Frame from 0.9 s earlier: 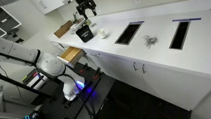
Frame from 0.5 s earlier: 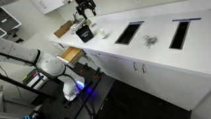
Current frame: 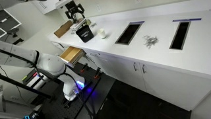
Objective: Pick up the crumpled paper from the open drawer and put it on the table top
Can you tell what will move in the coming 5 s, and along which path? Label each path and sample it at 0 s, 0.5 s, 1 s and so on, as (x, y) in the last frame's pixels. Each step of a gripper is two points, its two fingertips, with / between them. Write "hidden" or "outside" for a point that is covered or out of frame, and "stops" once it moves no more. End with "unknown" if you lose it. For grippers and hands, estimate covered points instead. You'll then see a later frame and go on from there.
gripper: (84, 18)/(76, 22) (70, 26)/(62, 30) (63, 33)/(56, 37) (63, 33)/(56, 37) (66, 37)/(61, 41) (69, 44)/(64, 48) (72, 48)/(68, 52) (73, 49)/(69, 54) (73, 51)/(70, 55) (75, 52)/(71, 56) (76, 53)/(73, 57)

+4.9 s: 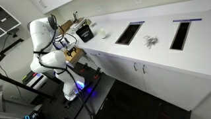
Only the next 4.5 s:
crumpled paper: hidden hidden (73, 56) (71, 51) (68, 45) (71, 41) (76, 39) (78, 38) stops
gripper: (76, 53)/(73, 57) (76, 55)/(74, 57) (75, 56)/(75, 56) (73, 53)/(73, 53) (69, 44)/(69, 44) (71, 36)/(71, 36) (76, 35)/(76, 35) (76, 34)/(75, 36) (71, 30)/(69, 35) (64, 32)/(61, 37)

